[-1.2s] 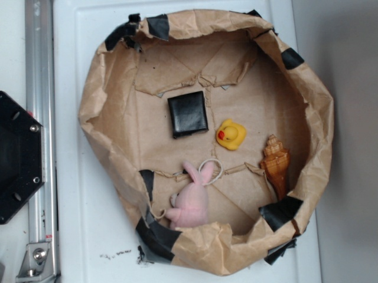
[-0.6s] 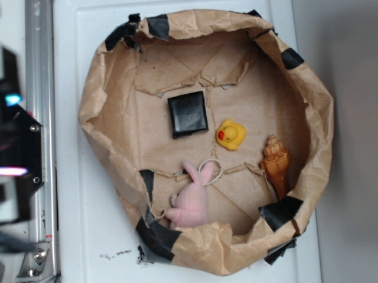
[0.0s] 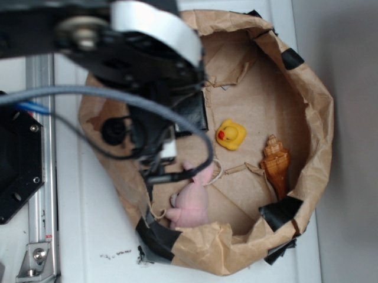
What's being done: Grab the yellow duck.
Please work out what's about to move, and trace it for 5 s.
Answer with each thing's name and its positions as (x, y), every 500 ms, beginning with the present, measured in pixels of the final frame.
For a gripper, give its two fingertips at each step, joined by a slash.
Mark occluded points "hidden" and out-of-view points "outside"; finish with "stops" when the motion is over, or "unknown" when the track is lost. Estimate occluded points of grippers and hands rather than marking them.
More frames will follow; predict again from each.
black robot gripper: (145, 121)/(177, 118) (203, 122)/(244, 117) (225, 118)/(266, 113) (236, 118)/(278, 113) (239, 119)/(282, 115) (226, 119)/(268, 115) (204, 118)/(246, 114) (205, 116)/(246, 111) (211, 114)/(249, 109) (220, 125)/(254, 123) (224, 166)/(258, 165)

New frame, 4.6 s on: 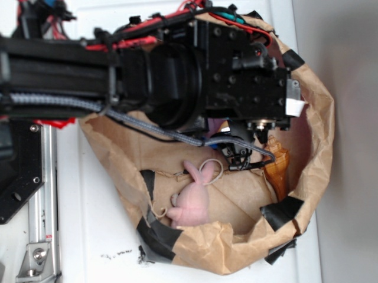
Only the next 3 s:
yellow rubber duck: (233, 134) hidden hidden (249, 152) (247, 152) (244, 153) (243, 153)
black robot gripper: (222, 129)/(255, 127) (225, 165)/(258, 164) (225, 158)/(258, 157) (225, 151)/(258, 149) (227, 151)/(259, 150) (230, 152)/(261, 152) (232, 153)/(262, 153)

